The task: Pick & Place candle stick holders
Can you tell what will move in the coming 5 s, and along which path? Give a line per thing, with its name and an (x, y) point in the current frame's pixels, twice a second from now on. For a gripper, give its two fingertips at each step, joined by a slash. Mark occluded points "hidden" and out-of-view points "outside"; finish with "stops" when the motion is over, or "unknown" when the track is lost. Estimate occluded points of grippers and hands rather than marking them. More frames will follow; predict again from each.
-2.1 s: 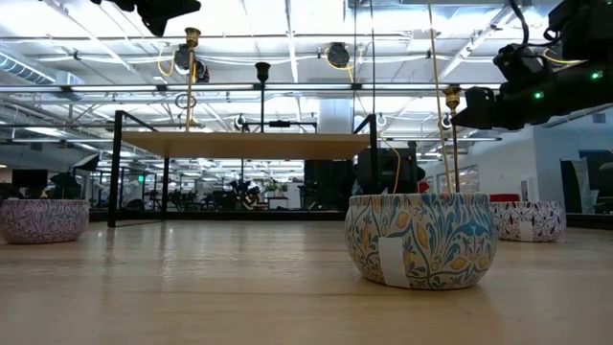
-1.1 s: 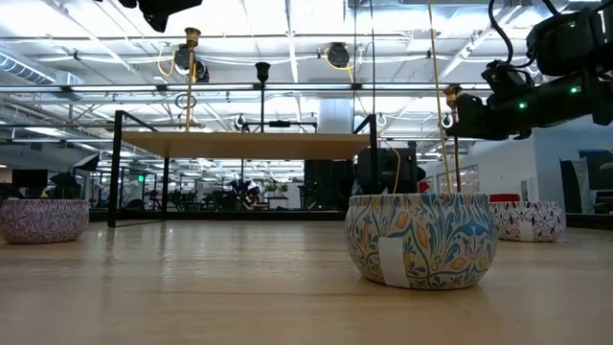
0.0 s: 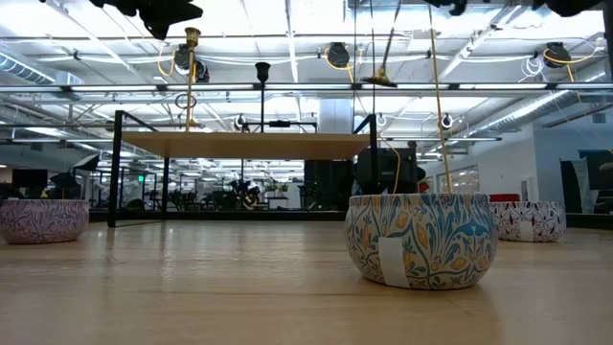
gold candlestick holder: (395, 19) (369, 44) (343, 68) (328, 84) (328, 88) stops
robot's left gripper: (201, 12)/outside (206, 4)/outside (204, 8)/outside (204, 10)/outside (204, 10)/outside (197, 26)/(189, 10) (147, 67)/(128, 47) (93, 160)/(74, 154) (95, 185)/(76, 185) (92, 202)/(73, 205) (74, 205)/(72, 205)
robot's right gripper: outside (340, 23)/(341, 23) (325, 57)/(326, 57) (325, 59)/(327, 60) (325, 61)/(330, 63) (328, 35)/(334, 39) (324, 43)/(327, 49) (329, 60)/(332, 65) stops

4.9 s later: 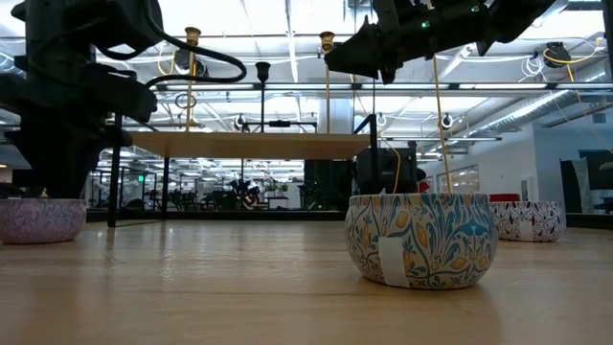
pink patterned candle tin: (41, 221) (65, 203) (124, 127) (162, 88) (167, 106) (171, 124) stops
robot's left gripper: (72, 205)/(68, 205) (99, 197)/(98, 197) (160, 114)/(159, 114) (175, 81)/(175, 81) (176, 106)/(176, 106) (173, 113)/(173, 113) (174, 114)/(174, 114) (181, 113)/(180, 113) (172, 74)/(170, 72) (170, 9)/(165, 2) (183, 45)/(178, 41)
robot's right gripper: (329, 57)/(333, 63) (330, 57)/(333, 63) (330, 58)/(333, 64) (330, 61)/(334, 67) (331, 61)/(334, 67) (331, 61)/(334, 67) (331, 61)/(334, 67) (331, 62)/(334, 68) (337, 46)/(333, 56) (363, 64)/(348, 91) (402, 80)/(387, 110)

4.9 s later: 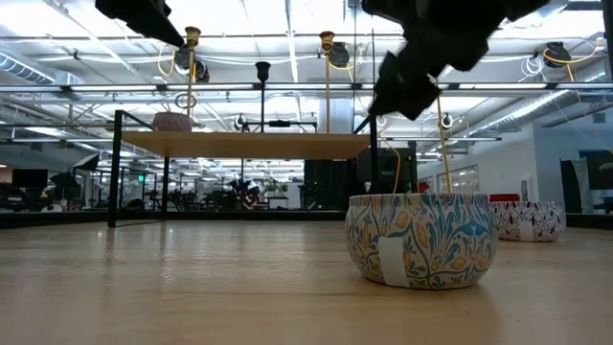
blue and yellow floral candle tin: (421, 241) (421, 241) (421, 241) (434, 238) (427, 212) (382, 180) (324, 154) (265, 128) (254, 124) stops
robot's right gripper: (395, 75)/(380, 106) (423, 143)/(408, 176) (426, 167)/(414, 192) (436, 194)/(423, 217) (417, 211)/(416, 212) (335, 105)/(335, 105) (274, 73)/(274, 73) (272, 114)/(272, 114) (269, 115)/(272, 113) (265, 75)/(272, 73) (339, 70)/(341, 72)

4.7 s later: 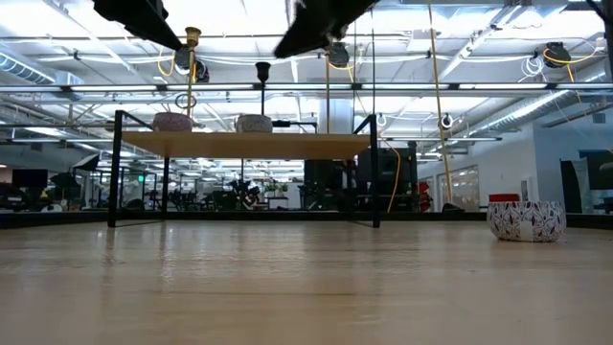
white and maroon patterned candle tin: (527, 221) (527, 221) (527, 221) (545, 221) (533, 217) (433, 167) (345, 105) (334, 115) (326, 121) (330, 122) (329, 125)
robot's right gripper: (280, 56)/(285, 56) (390, 89)/(390, 91) (526, 162)/(520, 162) (539, 194)/(536, 190) (534, 193)/(533, 192) (435, 164)/(435, 164) (335, 81)/(335, 81) (344, 104)/(344, 104) (339, 122)/(340, 122) (338, 122)/(342, 122) (333, 119)/(337, 118)

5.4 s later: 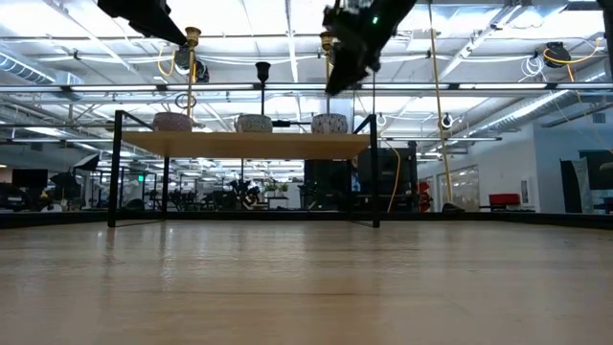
robot's left gripper: (185, 43)/(181, 39) (171, 7)/outside outside (136, 24)/(127, 18) (130, 37)/(119, 32) (129, 54)/(118, 50) (141, 71)/(133, 68) (142, 77)/(134, 74) stops
robot's right gripper: (332, 93)/(336, 94) outside/(358, 4) outside/(420, 6) outside/(477, 8) (511, 18)/(498, 25) (515, 19)/(502, 26) (515, 35)/(502, 41) (519, 64)/(505, 70) stops

